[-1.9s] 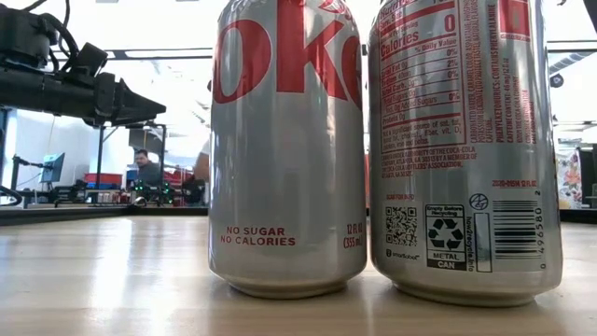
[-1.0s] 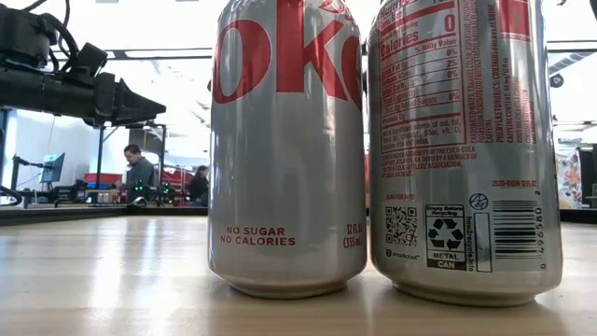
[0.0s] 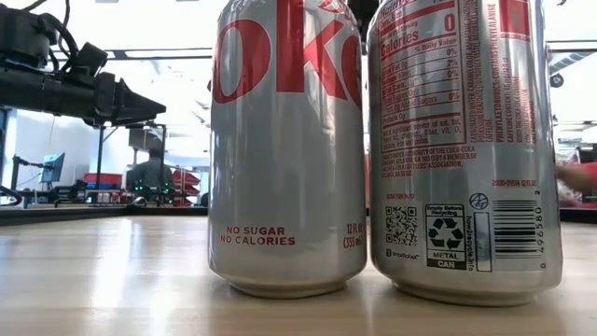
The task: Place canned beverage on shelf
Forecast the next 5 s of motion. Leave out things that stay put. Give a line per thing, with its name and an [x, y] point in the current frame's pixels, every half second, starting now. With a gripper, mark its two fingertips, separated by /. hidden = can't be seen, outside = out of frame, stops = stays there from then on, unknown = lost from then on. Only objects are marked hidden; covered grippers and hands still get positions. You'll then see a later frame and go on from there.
robot's right gripper: [377, 102]/[439, 108] [356, 57]/[420, 78] [300, 94]/[359, 118] [296, 133]/[353, 148] [304, 155]/[349, 165] [311, 157]/[346, 163] [304, 149]/[328, 155] [301, 127]/[314, 138] [308, 122]/[302, 133] [325, 106]/[299, 123] [330, 122]/[294, 131]

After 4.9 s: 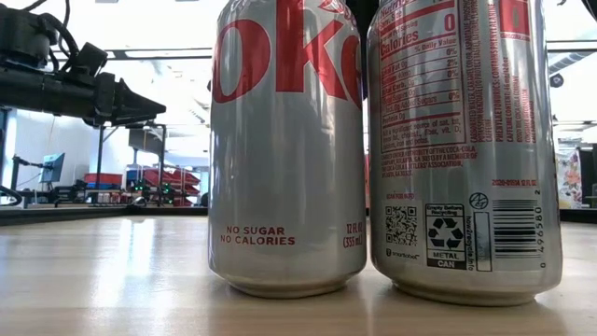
robot's right gripper: [328, 116]/[294, 127] [346, 121]/[296, 131] [320, 121]/[292, 138] [307, 111]/[303, 139] [321, 104]/[290, 127] [318, 105]/[289, 124] [332, 118]/[308, 130] [330, 138]/[318, 150] [326, 150]/[317, 156] [328, 157]/[322, 163] [337, 157]/[322, 163]

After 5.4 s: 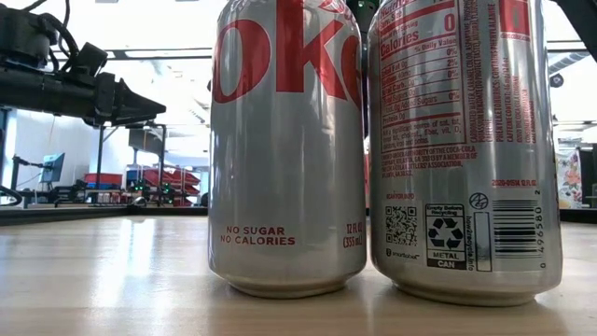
robot's right gripper: [340, 157]/[317, 160] [330, 156]/[311, 159] [311, 148]/[315, 157] [306, 123]/[349, 135] [301, 126]/[358, 132] [288, 150]/[338, 157] [297, 159]/[340, 164] [300, 163]/[340, 169] [307, 164]/[332, 168] [304, 161]/[335, 166] [303, 151]/[338, 156]

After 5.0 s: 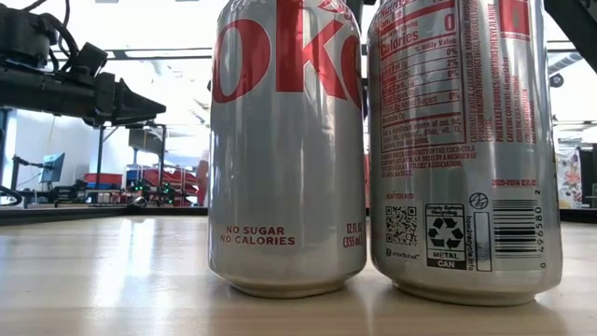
robot's right gripper: [303, 151]/[338, 156] [293, 148]/[327, 155] [298, 152]/[330, 159] [302, 162]/[334, 168] [292, 161]/[347, 170] [293, 139]/[350, 148] [294, 123]/[351, 135] [293, 129]/[348, 141] [291, 160]/[346, 168] [303, 163]/[346, 172] [314, 165]/[345, 169]

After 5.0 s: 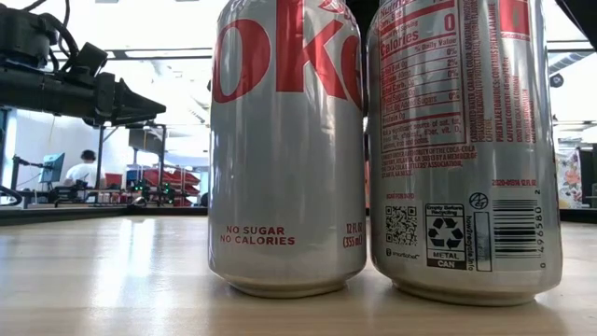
robot's right gripper: [314, 165]/[345, 169] [354, 125]/[382, 128] [366, 133]/[391, 134] [377, 140]/[399, 139] [388, 149]/[409, 147] [394, 153]/[413, 152] [398, 157]/[417, 155] [395, 159]/[414, 158] [389, 163]/[412, 161] [394, 158]/[417, 155] [395, 160]/[418, 157]

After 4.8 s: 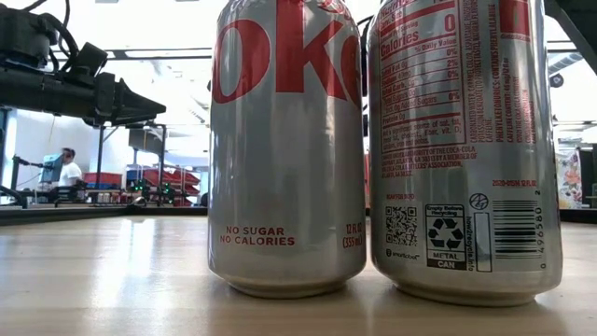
robot's right gripper: [394, 157]/[417, 154] [396, 162]/[420, 160] [392, 160]/[429, 154] [397, 142]/[436, 137] [400, 146]/[440, 142] [397, 152]/[437, 150] [397, 156]/[436, 156] [394, 157]/[431, 158] [400, 157]/[422, 157] [395, 158]/[426, 157] [396, 160]/[426, 160]

